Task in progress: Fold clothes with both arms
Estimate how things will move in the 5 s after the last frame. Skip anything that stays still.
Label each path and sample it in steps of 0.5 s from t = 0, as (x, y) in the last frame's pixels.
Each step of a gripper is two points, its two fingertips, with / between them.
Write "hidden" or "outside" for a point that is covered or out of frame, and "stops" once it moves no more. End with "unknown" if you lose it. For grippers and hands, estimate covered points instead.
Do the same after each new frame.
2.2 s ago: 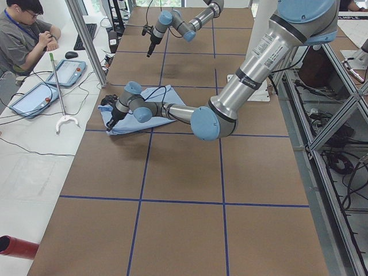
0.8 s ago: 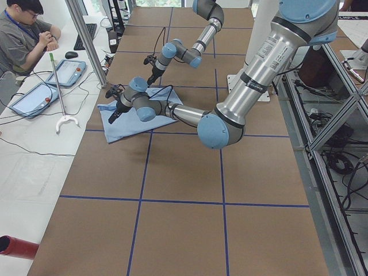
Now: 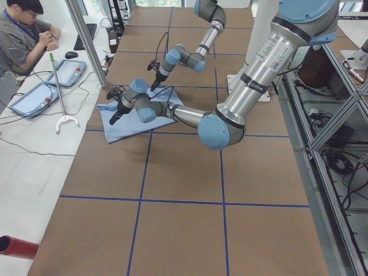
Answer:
light blue shirt: (140, 113) (141, 113) (150, 108) (165, 98) (179, 87) stops
robot's right gripper: (152, 92)/(155, 87) (153, 91)/(153, 90) (159, 86)/(159, 86) (185, 73)/(186, 73) (195, 68)/(195, 67) (195, 76)/(195, 69) (201, 78)/(198, 70) (210, 75)/(206, 69) (212, 76)/(208, 71) (211, 76)/(209, 72) (208, 74)/(207, 73)

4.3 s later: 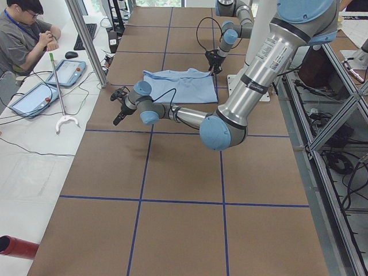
robot's right gripper: (212, 76)/(209, 71) (209, 75)/(208, 73) (206, 71)/(206, 71) (207, 68)/(206, 68) (212, 76)/(209, 70) (212, 77)/(209, 70) (210, 76)/(209, 72) (209, 75)/(208, 73) (205, 72)/(205, 72) (206, 66)/(206, 66) (213, 69)/(213, 68)

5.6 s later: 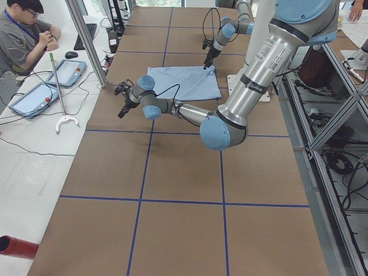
robot's left gripper: (120, 117)/(128, 108) (147, 101)/(152, 89) (188, 90)/(188, 77) (209, 95)/(206, 84) (217, 98)/(215, 90) (219, 100)/(217, 92) (219, 100)/(217, 93) (217, 97)/(217, 94) stops
robot's right gripper: (204, 70)/(205, 65) (194, 65)/(196, 61) (189, 62)/(194, 60) (188, 62)/(193, 60) (188, 62)/(193, 60) (188, 62)/(193, 61) (188, 63)/(193, 61) (188, 63)/(193, 61) (193, 67)/(198, 65) (203, 71)/(208, 68) (209, 74)/(214, 70)

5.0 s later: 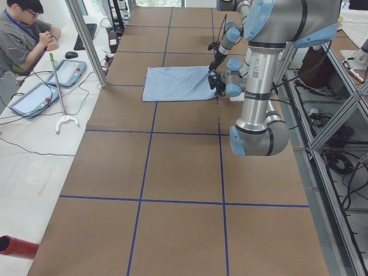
robot's left gripper: (216, 95)/(216, 94) (216, 95)/(216, 94) (216, 95)/(216, 94) (216, 94)/(216, 94) (216, 91)/(216, 91) (218, 75)/(218, 74) (215, 64)/(215, 64) (192, 74)/(191, 73) (173, 87)/(173, 87) (169, 92)/(169, 91) (163, 93)/(165, 87)
robot's right gripper: (209, 74)/(214, 70) (210, 76)/(214, 72) (209, 76)/(213, 74) (210, 75)/(210, 75) (209, 74)/(209, 74) (211, 59)/(212, 59) (213, 53)/(213, 52) (195, 59)/(196, 59) (178, 70)/(178, 70) (171, 75)/(171, 75) (167, 74)/(171, 71)

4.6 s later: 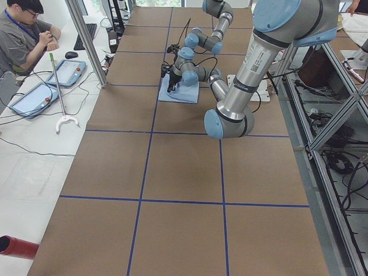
robot's left gripper: (168, 92)/(169, 91) (161, 93)/(163, 86) (155, 97)/(160, 87) stops
robot's right gripper: (171, 75)/(171, 75) (167, 73)/(171, 69) (177, 79)/(179, 72) (172, 81)/(174, 72) (155, 68)/(157, 58) (155, 68)/(157, 59) (175, 74)/(176, 64) (176, 79)/(176, 68) (176, 79)/(175, 70) (173, 75)/(173, 71) (167, 64)/(167, 62)

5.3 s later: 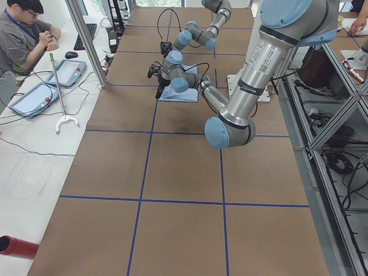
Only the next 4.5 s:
light blue shirt: (179, 84) (179, 84) (177, 85) (175, 86) (173, 87) (171, 88) stops
robot's left gripper: (157, 98)/(161, 88) (158, 98)/(162, 88) (173, 97)/(176, 88) (174, 100)/(177, 91) (158, 103)/(161, 95) (137, 110)/(141, 102) (136, 107)/(141, 98) (140, 105)/(145, 96) (141, 106)/(149, 97) (136, 136)/(148, 126)
robot's right gripper: (165, 65)/(165, 59) (165, 69)/(164, 60) (161, 62)/(161, 54) (161, 61)/(161, 53) (161, 61)/(161, 53) (161, 61)/(161, 53) (161, 61)/(161, 53) (158, 55)/(158, 47) (156, 33)/(154, 25) (169, 9)/(166, 3)

